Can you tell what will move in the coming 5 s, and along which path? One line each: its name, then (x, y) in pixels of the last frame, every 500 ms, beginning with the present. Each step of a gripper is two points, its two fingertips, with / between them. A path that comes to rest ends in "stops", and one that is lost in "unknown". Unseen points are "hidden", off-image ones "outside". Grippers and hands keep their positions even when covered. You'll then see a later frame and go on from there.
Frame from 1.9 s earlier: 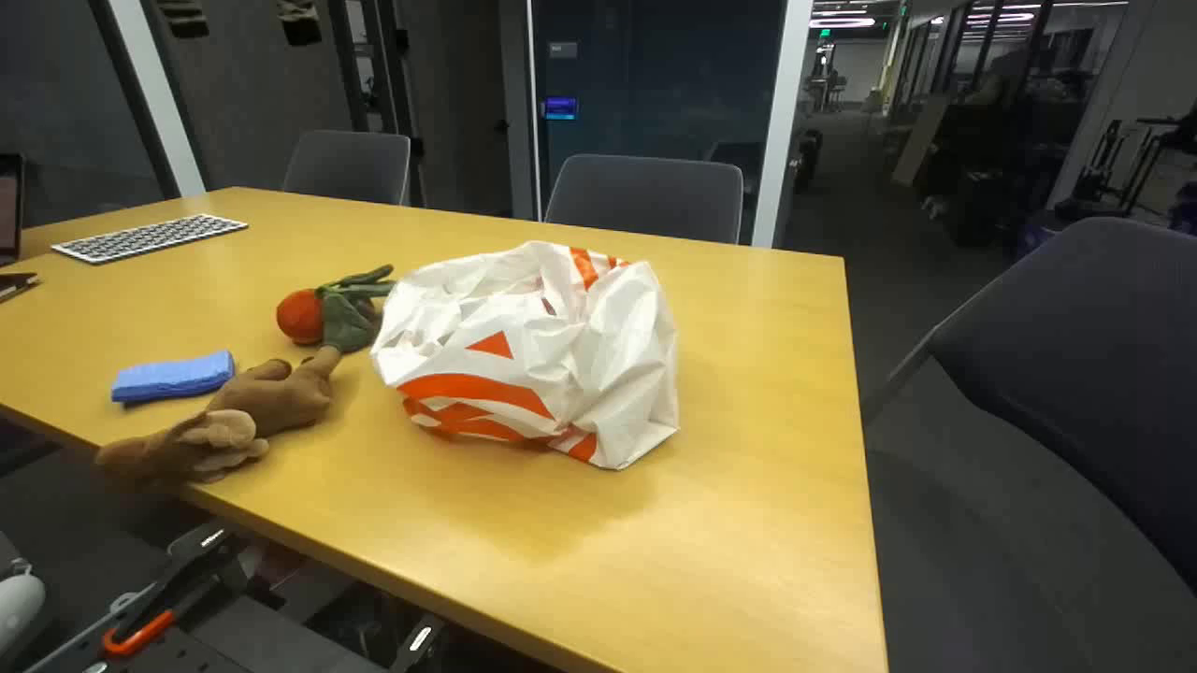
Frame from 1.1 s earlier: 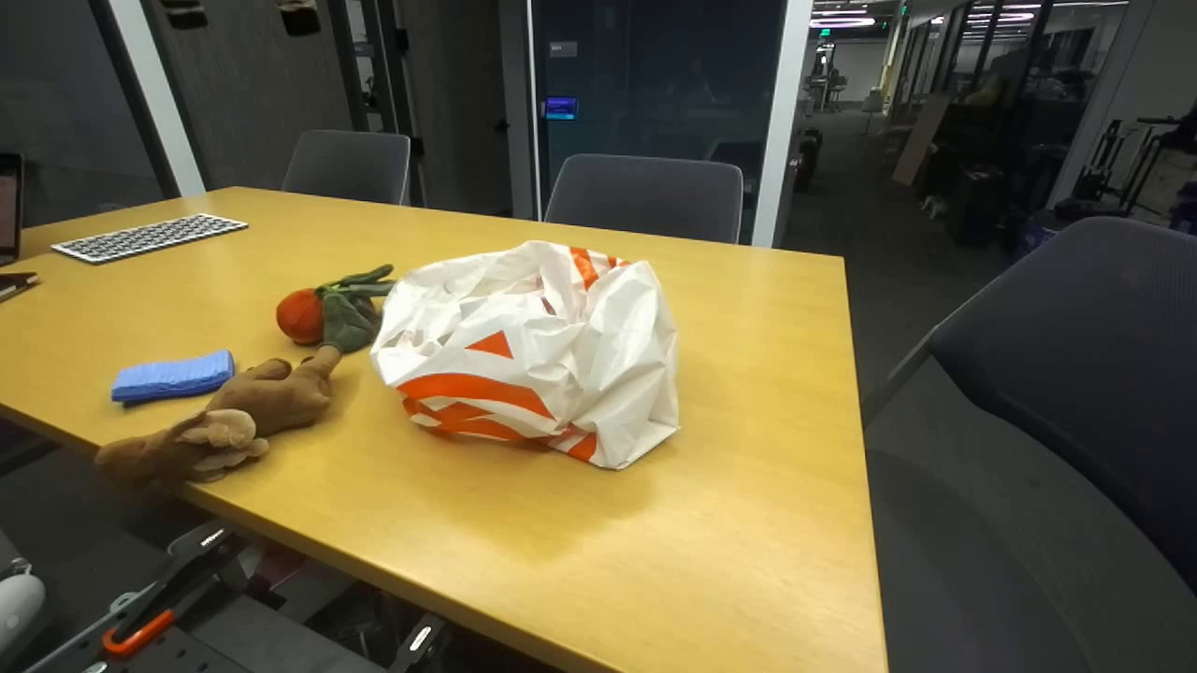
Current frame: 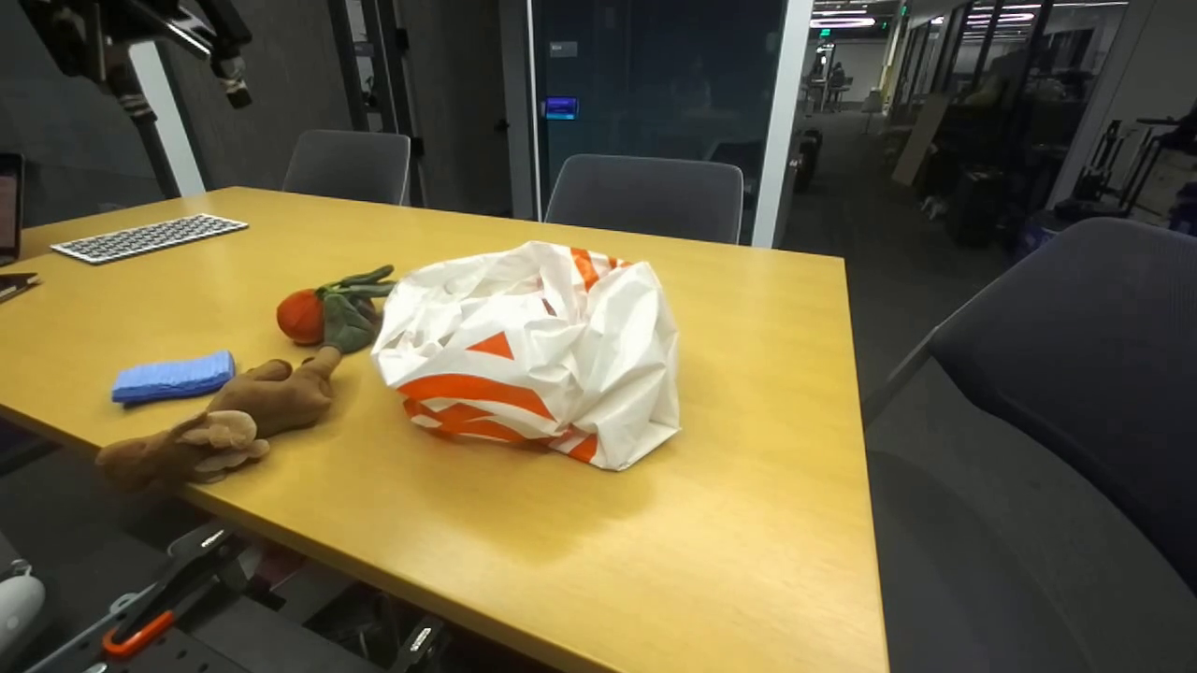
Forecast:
orange plush fruit with green leaves: (331, 310) (331, 310) (331, 310) (331, 310) (327, 312) (324, 309) (327, 305) (339, 209) (376, 116) (447, 161) (454, 216)
gripper: (244, 103)/(156, 121) (299, 138)/(223, 157) (349, 224)/(284, 234) (378, 278)/(318, 282) (369, 293)/(320, 290) (355, 286)/(338, 285) (349, 277)/(345, 277) (343, 171)/(338, 172) (391, 63)/(387, 67) (471, 107)/(468, 112) (454, 178)/(452, 182)

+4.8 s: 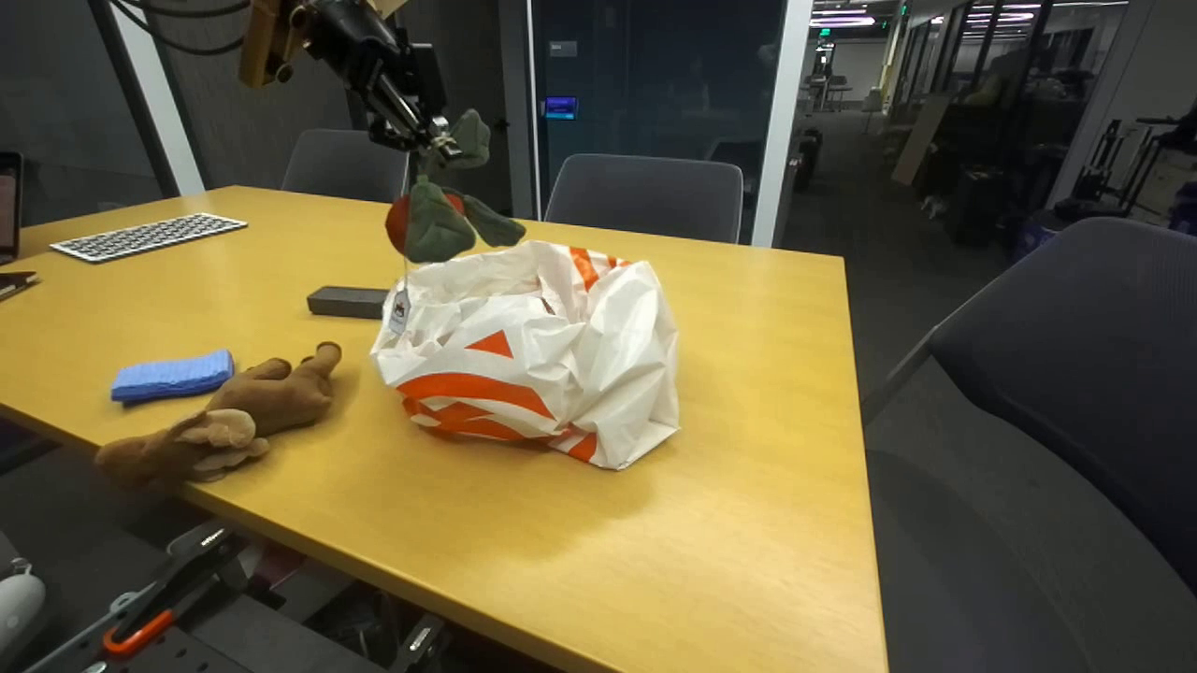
orange plush fruit with green leaves: (443, 206) (469, 233) (491, 258) (483, 276) (479, 299) (485, 302) stops
gripper: (458, 155)/(455, 160) (471, 202)/(468, 206) (512, 220)/(511, 223) (504, 245)/(504, 247) (502, 291)/(501, 292) (476, 210)/(464, 220) (322, 124)/(296, 145) (323, 130)/(296, 151) (379, 190)/(349, 200) (428, 227)/(405, 224) (414, 267)/(397, 259)

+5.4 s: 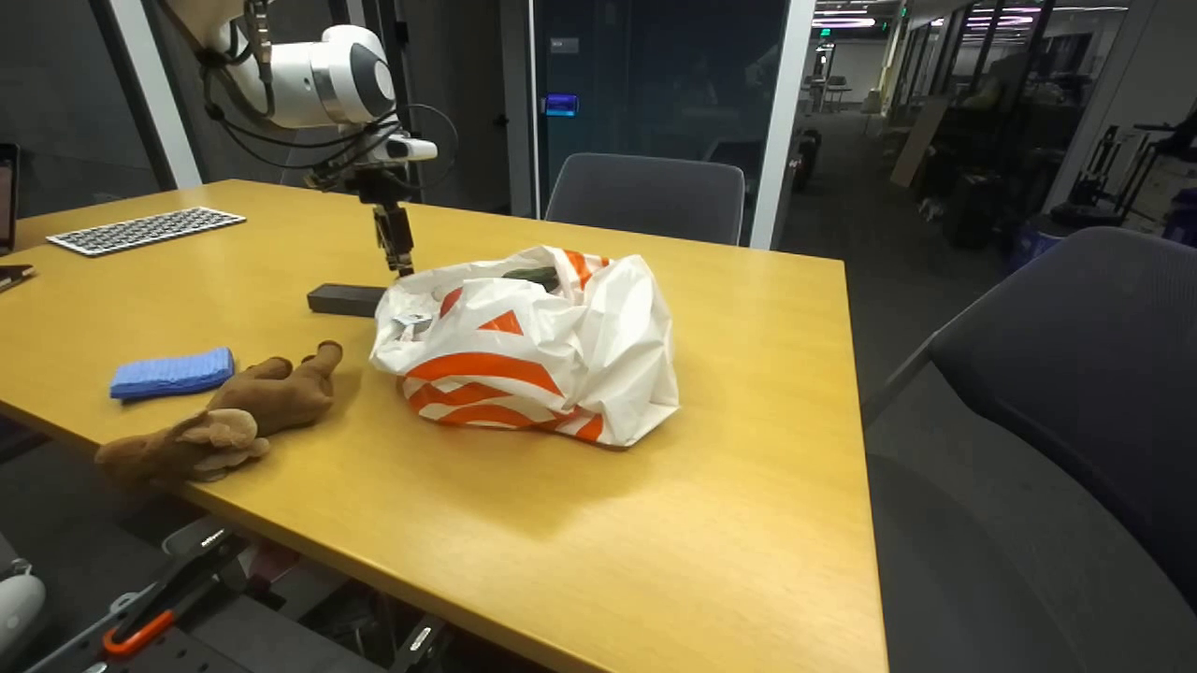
orange plush fruit with green leaves: (490, 305) (490, 305) (490, 305) (490, 305) (492, 307) (502, 314) (511, 317) stops
small round orange toy: hidden hidden hidden (416, 251) (430, 259) (445, 306) hidden hidden hidden hidden hidden
gripper: (411, 278)/(401, 272) (419, 291)/(411, 286) (422, 295)/(417, 291) (425, 249)/(428, 245) (444, 261)/(462, 259) (447, 322)/(482, 319) (452, 328)/(512, 320) (433, 274)/(476, 261) (416, 235)/(433, 218) (403, 240)/(406, 215) (340, 269)/(346, 245)

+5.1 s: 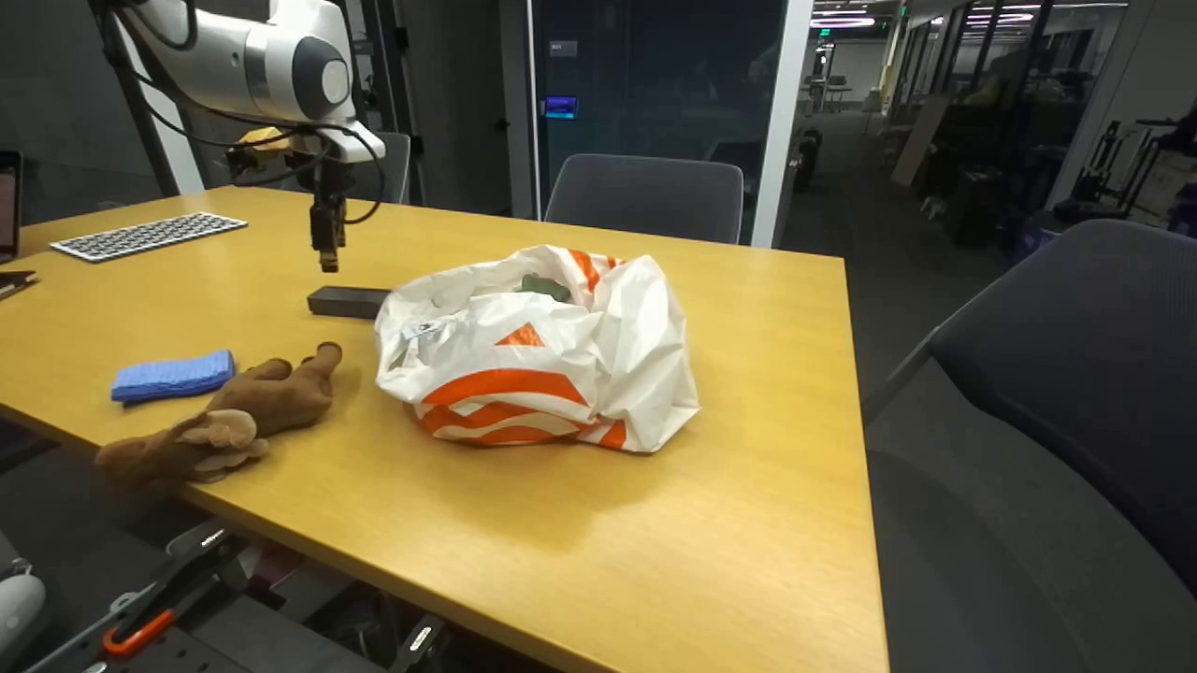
dark grey rectangular block: (352, 303) (352, 303) (350, 300) (349, 292) (358, 258) (348, 265) (357, 286) (437, 213) (490, 219) (541, 248) (555, 264)
gripper: (333, 272)/(340, 249) (352, 296)/(359, 274) (362, 311)/(368, 292) (368, 302)/(373, 288) (378, 256)/(387, 242) (349, 277)/(374, 260) (343, 299)/(384, 277) (422, 221)/(469, 192) (479, 226)/(519, 197) (543, 255)/(566, 232) (538, 282)/(565, 246)

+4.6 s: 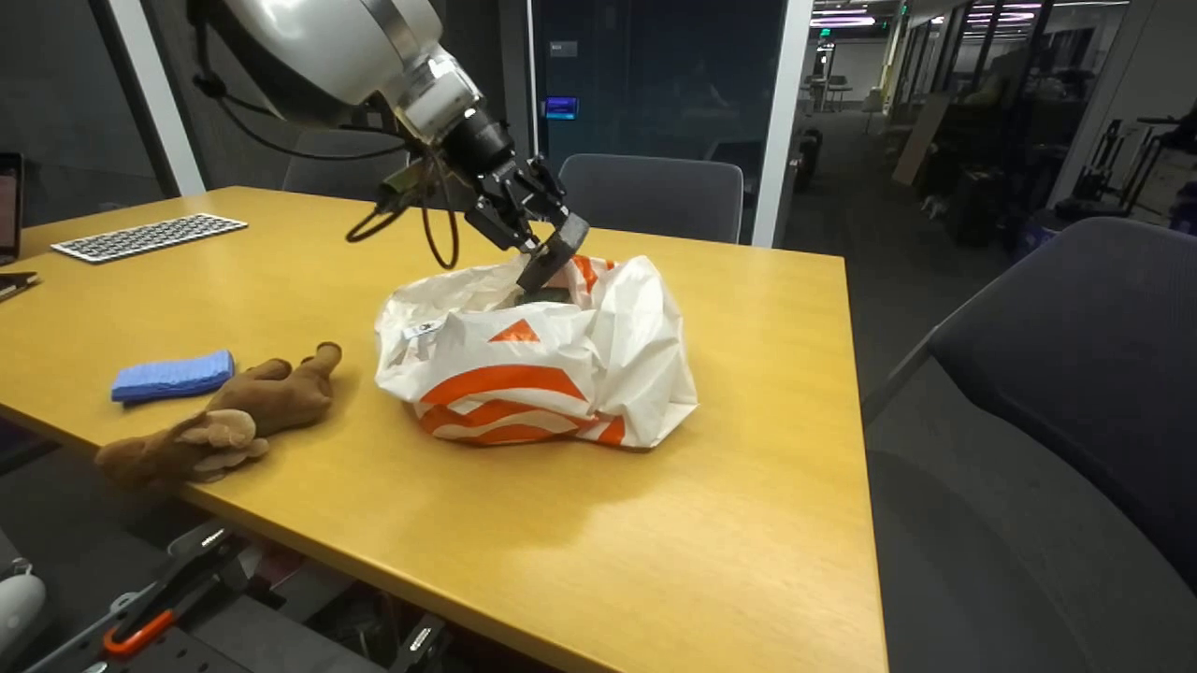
brown plush animal: (224, 421) (224, 421) (224, 421) (224, 421) (224, 421) (224, 421) (224, 421) (224, 421) (227, 420) (231, 418) (262, 386)
gripper: (553, 262)/(573, 239) (519, 281)/(549, 243) (370, 258)/(409, 225) (324, 254)/(358, 227) (321, 282)/(356, 258) (306, 353)/(339, 325) (319, 378)/(330, 339) (295, 384)/(289, 345) (310, 422)/(301, 380) (315, 429)/(314, 406) (316, 399)/(318, 393)

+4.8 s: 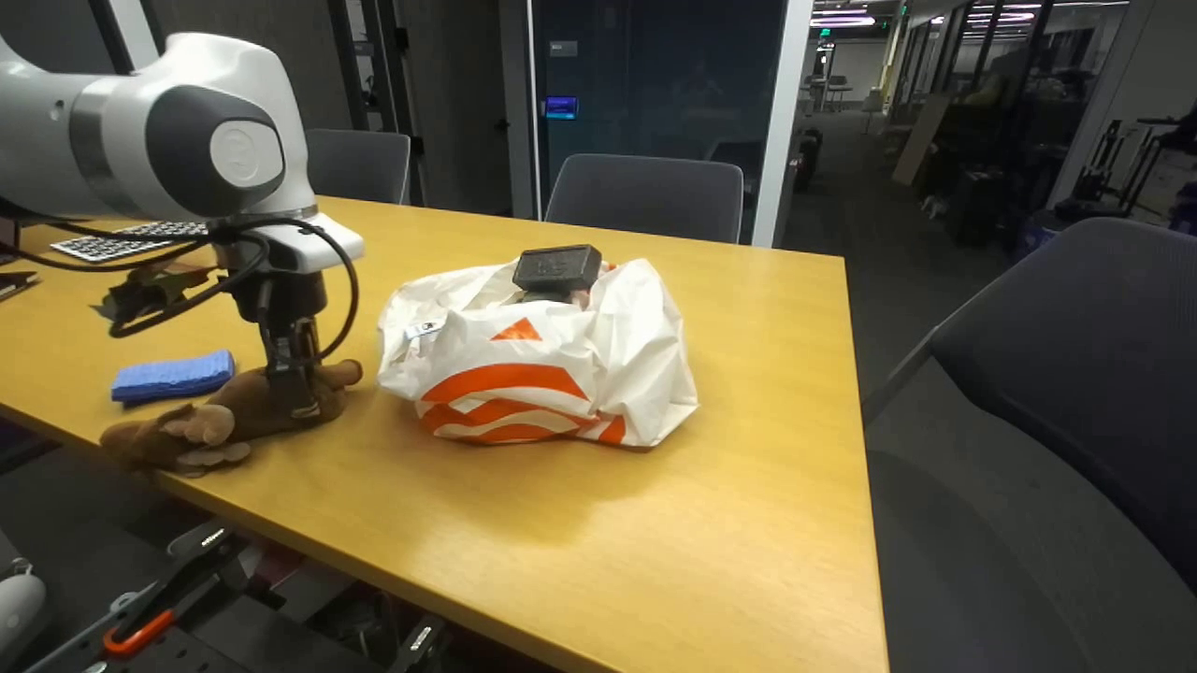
brown plush animal: (234, 417) (304, 339) (374, 261) (448, 209) (500, 228) (512, 271) (517, 287) stops
gripper: (309, 425)/(311, 416) (314, 334)/(316, 329) (347, 252)/(350, 246) (508, 192)/(511, 185) (522, 235)/(524, 227) (548, 290)/(552, 272) (518, 318)/(532, 269) (483, 312)/(498, 257) (397, 266)/(400, 213) (380, 267)/(381, 213) (346, 300)/(348, 248)

